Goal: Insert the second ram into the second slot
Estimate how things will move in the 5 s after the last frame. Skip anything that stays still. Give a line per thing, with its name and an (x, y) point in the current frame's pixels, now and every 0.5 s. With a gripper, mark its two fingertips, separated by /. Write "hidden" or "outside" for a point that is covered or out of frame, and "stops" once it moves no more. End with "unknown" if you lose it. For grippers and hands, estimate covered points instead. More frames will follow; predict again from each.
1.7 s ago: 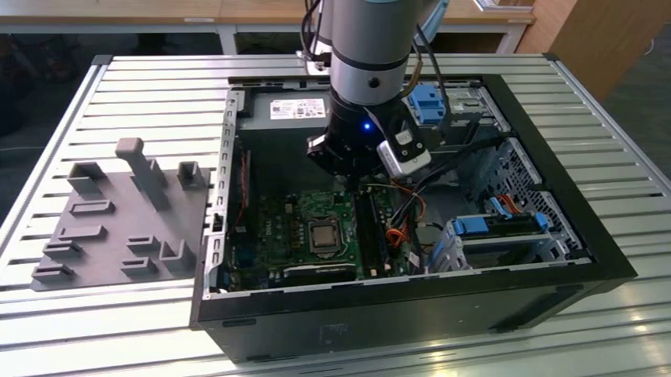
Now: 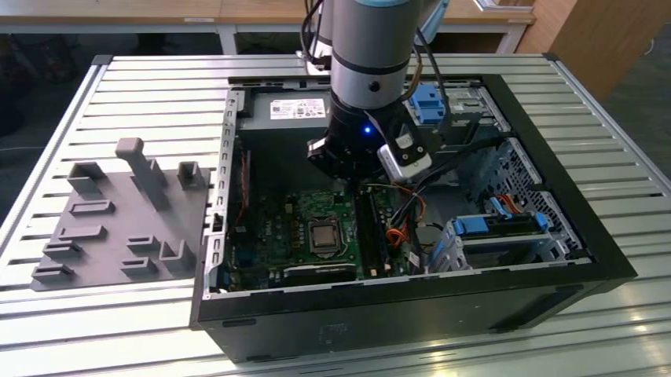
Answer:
RAM stick: (353, 213) (354, 214) (354, 215) (355, 216) (356, 217) (356, 219) (357, 221) stops
black robot gripper: (350, 204)/(356, 204) (350, 206)/(357, 206) (351, 206)/(358, 206) (352, 208)/(358, 208) (353, 210)/(359, 210) (353, 212)/(360, 212) (354, 214)/(360, 214) stops

